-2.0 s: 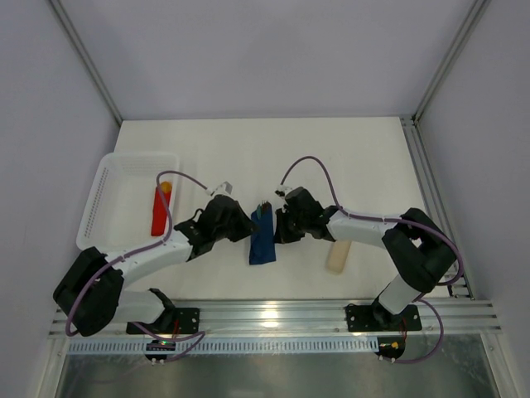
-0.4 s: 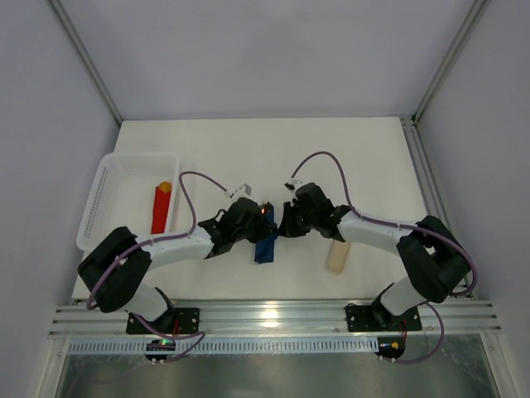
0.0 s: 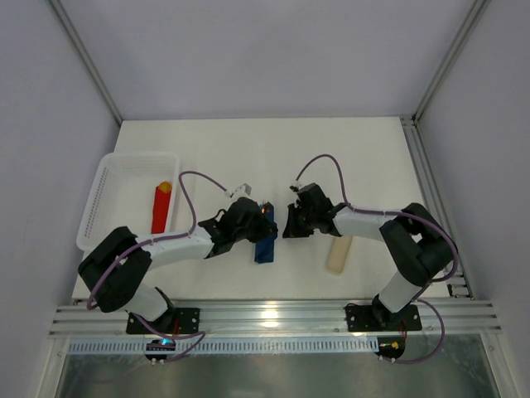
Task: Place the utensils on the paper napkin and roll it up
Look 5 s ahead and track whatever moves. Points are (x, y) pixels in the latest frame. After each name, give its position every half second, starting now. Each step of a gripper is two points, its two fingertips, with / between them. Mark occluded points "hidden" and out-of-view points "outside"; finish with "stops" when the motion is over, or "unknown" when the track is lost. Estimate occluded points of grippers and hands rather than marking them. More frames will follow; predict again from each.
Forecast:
blue napkin roll with utensils: (265, 235) (266, 234) (267, 234) (271, 233) (274, 232) stops
robot's left gripper: (276, 229)/(277, 229) (281, 230)/(281, 230) (282, 230)/(282, 229) (286, 228)/(286, 227) (290, 225)/(290, 225) (291, 227)/(291, 227) stops
robot's right gripper: (284, 235)/(284, 235) (275, 235)/(275, 235) (279, 235)/(279, 235) (290, 243)/(290, 243) (289, 246)/(289, 246) (287, 247)/(287, 247) (288, 239)/(288, 239) (277, 250)/(277, 250) (276, 253)/(276, 253) (279, 255)/(279, 255) (280, 256)/(280, 256)

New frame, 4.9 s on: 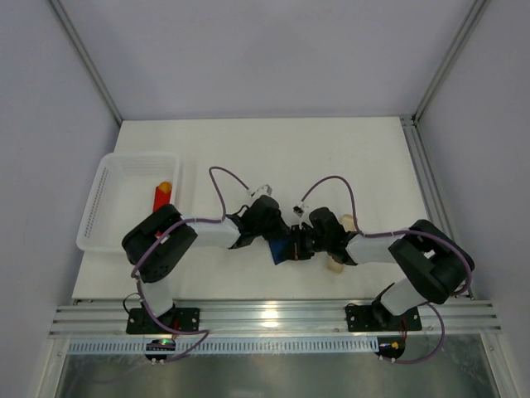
robot's left gripper: (290, 231)/(290, 231) (293, 228)/(294, 227) (276, 225)/(291, 221) (272, 214)/(286, 211) (263, 230)/(264, 230) (272, 227)/(272, 227) stops
robot's right gripper: (280, 256)/(280, 256) (279, 256)/(279, 256) (279, 255)/(279, 255) (277, 254)/(277, 254) (275, 253)/(275, 253) (275, 254)/(275, 254) (275, 253)/(275, 253) (276, 237)/(276, 237) (278, 242)/(278, 242) (283, 238)/(283, 238) (278, 220)/(278, 220)

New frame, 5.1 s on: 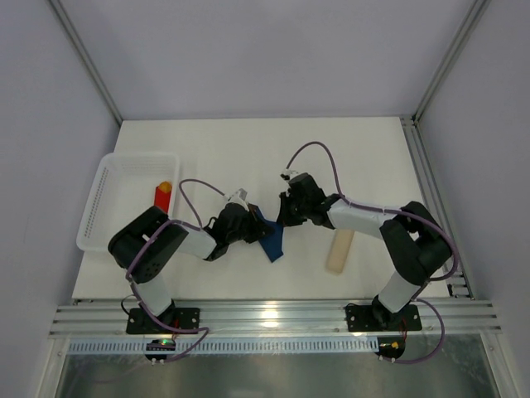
robot's left gripper: (273, 230)/(273, 229) (273, 230)/(274, 230) (274, 230)/(274, 230) (274, 231)/(274, 230) (273, 231)/(274, 231) (273, 231)/(273, 231) (261, 222)/(272, 218) (242, 254)/(258, 246) (251, 253)/(265, 243) (261, 249)/(269, 239) (261, 249)/(265, 245)
robot's right gripper: (278, 222)/(278, 222) (279, 226)/(279, 226) (293, 220)/(293, 220) (282, 230)/(282, 230) (270, 243)/(270, 243) stops

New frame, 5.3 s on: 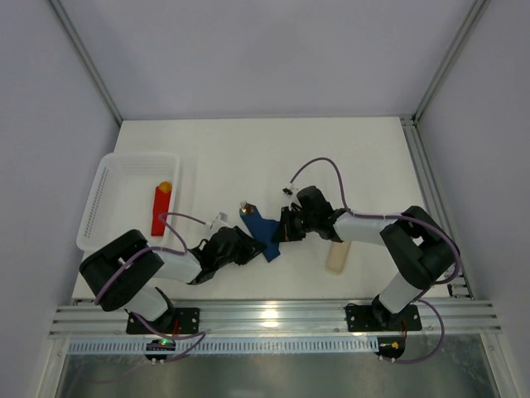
robot's left gripper: (262, 249)/(265, 245) (262, 249)/(265, 245) (261, 249)/(268, 242) (262, 248)/(271, 238) stops

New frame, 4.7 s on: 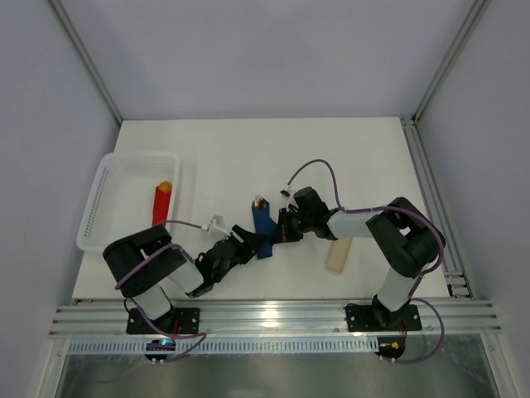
blue napkin roll with utensils: (264, 228) (266, 226) (267, 226) (267, 226) (266, 228) (264, 231) (262, 232) (261, 234) stops
robot's left gripper: (258, 244)/(266, 236) (262, 243)/(266, 239) (262, 242)/(265, 240) (262, 243)/(264, 241) (260, 244)/(263, 242) (258, 245)/(261, 244) (257, 247)/(260, 245) (256, 249)/(259, 248) (253, 252)/(255, 250) stops
robot's right gripper: (271, 241)/(271, 241) (273, 240)/(273, 240) (276, 239)/(276, 239) (282, 231)/(282, 231) (280, 232)/(282, 232) (272, 234)/(277, 234) (267, 234)/(274, 234) (263, 233)/(271, 233) (262, 237)/(269, 237) (260, 241)/(267, 240) (260, 243)/(267, 243)

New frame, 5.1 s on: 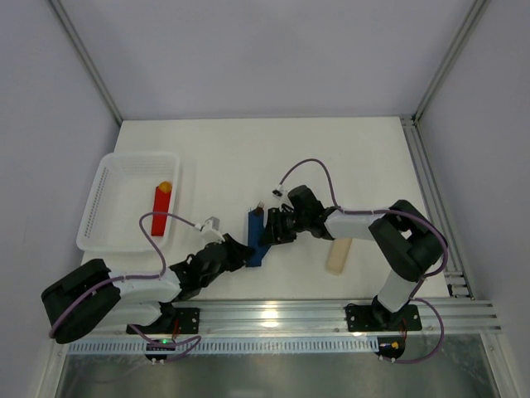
robot's right gripper: (259, 244)/(266, 243) (257, 244)/(264, 244) (254, 244)/(262, 244) (251, 242)/(258, 242) (250, 241)/(258, 241) (250, 240)/(258, 241) (249, 238)/(257, 240) (246, 237)/(253, 238) stops

